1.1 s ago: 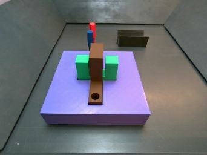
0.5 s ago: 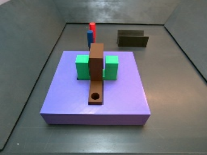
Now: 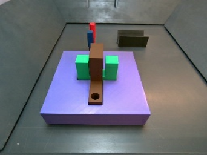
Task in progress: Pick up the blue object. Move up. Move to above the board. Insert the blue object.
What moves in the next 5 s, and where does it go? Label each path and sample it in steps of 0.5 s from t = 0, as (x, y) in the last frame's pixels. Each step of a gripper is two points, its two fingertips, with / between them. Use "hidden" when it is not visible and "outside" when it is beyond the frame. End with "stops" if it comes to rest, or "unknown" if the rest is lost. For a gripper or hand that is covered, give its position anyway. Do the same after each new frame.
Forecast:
blue peg: (90, 40) (90, 40) (90, 40) (90, 40) (90, 40) (90, 40) (90, 40) (86, 40) (86, 40) (87, 39) (88, 35)
gripper: (115, 6)/(89, 6) (110, 25)/(85, 24) (101, 31)/(77, 29) (99, 37)/(76, 36) (99, 38)/(76, 36) (99, 42)/(76, 40) (97, 43)/(75, 41) (91, 42)/(81, 41) (91, 41)/(81, 40) (92, 40)/(82, 40) (94, 38)/(83, 38)

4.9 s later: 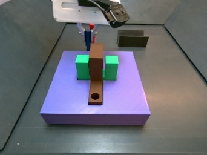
blue peg: (88, 40) (86, 17) (85, 3) hidden hidden hidden (94, 34) (96, 56) (97, 72) (96, 80) (98, 89)
gripper: (93, 41)/(83, 41) (94, 22)/(82, 21) outside outside outside outside (106, 39)/(82, 38) (106, 63)/(85, 61) (107, 73)/(86, 72) (105, 81)/(86, 80) (107, 92)/(90, 91)

